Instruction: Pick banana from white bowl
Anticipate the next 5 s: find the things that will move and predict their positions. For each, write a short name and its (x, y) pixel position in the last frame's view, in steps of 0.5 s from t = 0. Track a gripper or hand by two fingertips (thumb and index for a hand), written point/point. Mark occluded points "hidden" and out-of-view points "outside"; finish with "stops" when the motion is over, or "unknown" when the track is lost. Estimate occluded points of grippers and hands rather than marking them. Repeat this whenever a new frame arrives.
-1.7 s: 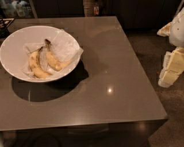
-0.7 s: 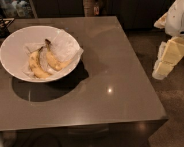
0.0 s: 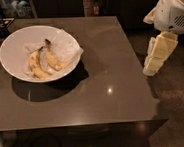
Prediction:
robot gripper: (148, 74)/(144, 21) (121, 72)/(117, 19) (103, 69)/(102, 17) (89, 65)/(91, 16) (84, 62)/(88, 15) (76, 61)/(81, 17) (67, 60)/(75, 21) (60, 60)/(70, 27) (59, 62)/(70, 37) (55, 63)/(64, 39) (54, 65)/(62, 42)

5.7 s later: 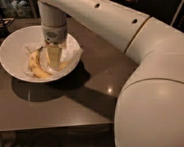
yellow banana with long stem: (55, 60) (55, 60) (55, 60) (55, 60) (55, 60) (55, 60) (56, 60) (54, 60) (52, 59) (52, 58) (52, 57)
robot gripper: (55, 69)/(63, 48) (54, 69)/(63, 50) (54, 69)/(61, 53) (53, 70)/(60, 55) (53, 71)/(60, 57) (54, 72)/(60, 59) (54, 73)/(60, 61) (55, 70)/(59, 62) (55, 69)/(58, 61) (56, 68)/(58, 59) (55, 67)/(58, 58)
human hand on the left: outside outside outside outside outside outside outside (106, 1)/(105, 3) (97, 3)/(97, 5) (89, 5)/(89, 7) outside
human hand on the right: outside outside outside outside outside outside outside (108, 3)/(111, 4) (107, 5)/(109, 7) (106, 5)/(109, 8) outside

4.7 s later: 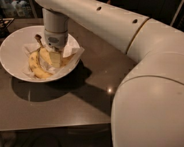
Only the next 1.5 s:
yellow banana with long stem: (53, 57) (51, 57) (49, 56) (51, 58)
human hand on the right: (107, 4)/(109, 6) outside outside (104, 13)/(107, 16)

